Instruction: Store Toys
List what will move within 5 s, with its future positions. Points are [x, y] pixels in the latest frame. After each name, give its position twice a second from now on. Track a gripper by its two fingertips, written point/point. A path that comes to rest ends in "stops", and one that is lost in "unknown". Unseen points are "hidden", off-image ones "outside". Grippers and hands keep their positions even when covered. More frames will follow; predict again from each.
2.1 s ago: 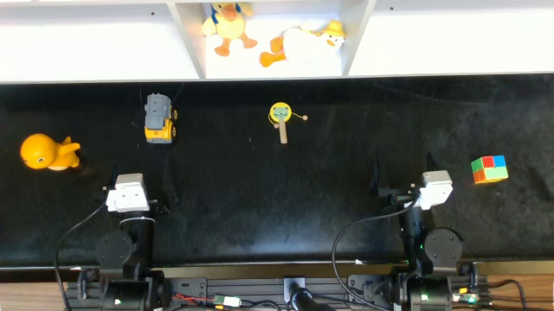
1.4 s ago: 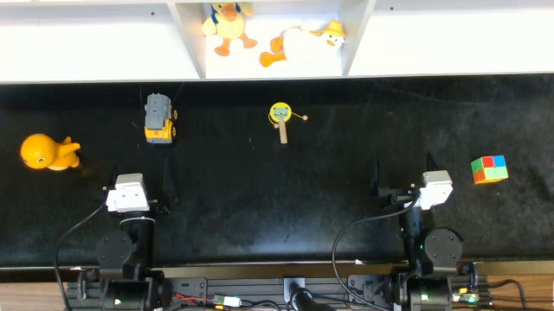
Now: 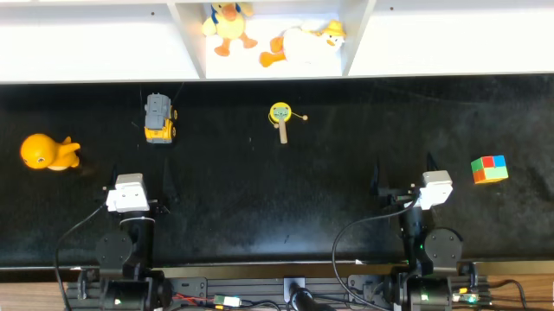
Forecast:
robot's left gripper: [119, 161]/[167, 159] [120, 164]/[167, 161] [115, 172]/[164, 168] [109, 165]/[158, 167] [90, 160]/[136, 164] [77, 172]/[121, 173] [44, 179]/[93, 177] [13, 182]/[62, 174] [9, 179]/[56, 172] [10, 168]/[56, 164] [6, 163]/[51, 160]

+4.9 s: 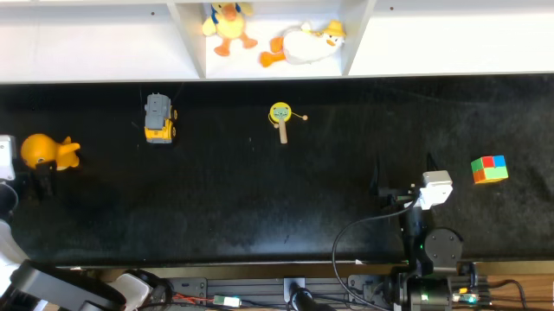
orange dinosaur toy: [48, 153] [49, 153] [50, 153] [50, 153] [29, 116] [28, 94] [31, 76] [27, 67] [33, 61] [39, 58] [42, 54]
robot's left gripper: [9, 166]/[53, 163] [14, 151]/[60, 151] [25, 154]/[60, 154] [38, 154]/[45, 154] [14, 126]/[20, 125] [14, 88]/[19, 87] [16, 71]/[20, 71] [14, 72]/[18, 72] [23, 63]/[28, 62] [25, 62]/[29, 62] [31, 55]/[36, 55]

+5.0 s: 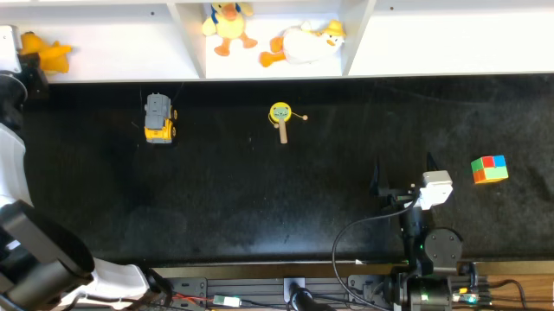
robot's left gripper: [31, 55]/[36, 55] [31, 52]/[35, 52] [27, 49]/[34, 49] [22, 46]/[35, 46] [27, 50]/[37, 50] [29, 61]/[35, 61] [23, 60]/[28, 60] [29, 58]/[34, 58] [32, 53]/[38, 53] [30, 50]/[38, 50] [12, 49]/[55, 50]

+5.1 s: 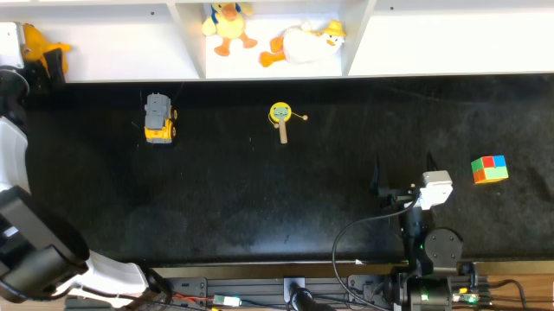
yellow and grey toy truck: [160, 119] [160, 119] [160, 119] [160, 119] [160, 119] [160, 119] [160, 119] [158, 119] [156, 121] [153, 120] [150, 112]
robot's left gripper: [10, 49]/[58, 49] [18, 52]/[64, 53] [29, 85]/[75, 84] [78, 138]/[121, 134] [131, 139]/[172, 142] [133, 134]/[173, 136] [135, 128]/[173, 130] [141, 121]/[166, 122] [144, 121]/[162, 122] [140, 125]/[160, 126] [136, 118]/[156, 119]

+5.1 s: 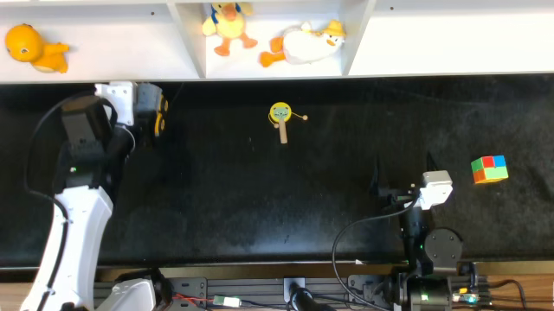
yellow and grey toy truck: [149, 111] [145, 80] [141, 50] stops
robot's left gripper: [135, 114]/[154, 115] [127, 75]/[146, 73] [127, 55]/[146, 53] [118, 54]/[158, 49] [107, 62]/[152, 59] [120, 128]/[164, 125] [108, 134]/[159, 135] [121, 161]/[168, 160] stops

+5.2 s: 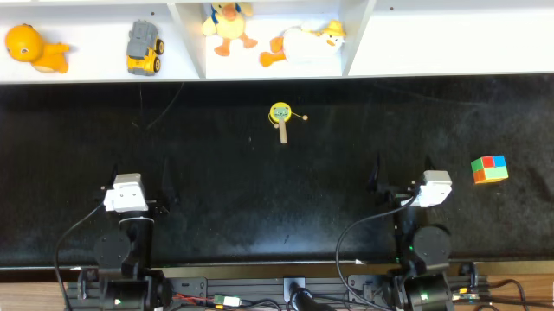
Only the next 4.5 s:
robot's right gripper: [378, 153]/[424, 156] [361, 150]/[405, 163] [312, 112]/[356, 125] [285, 131]/[327, 136] [264, 137]/[304, 138] [266, 143]/[305, 143] [270, 141]/[309, 138] [267, 141]/[305, 137] [284, 140]/[287, 140] [303, 148]/[307, 147]

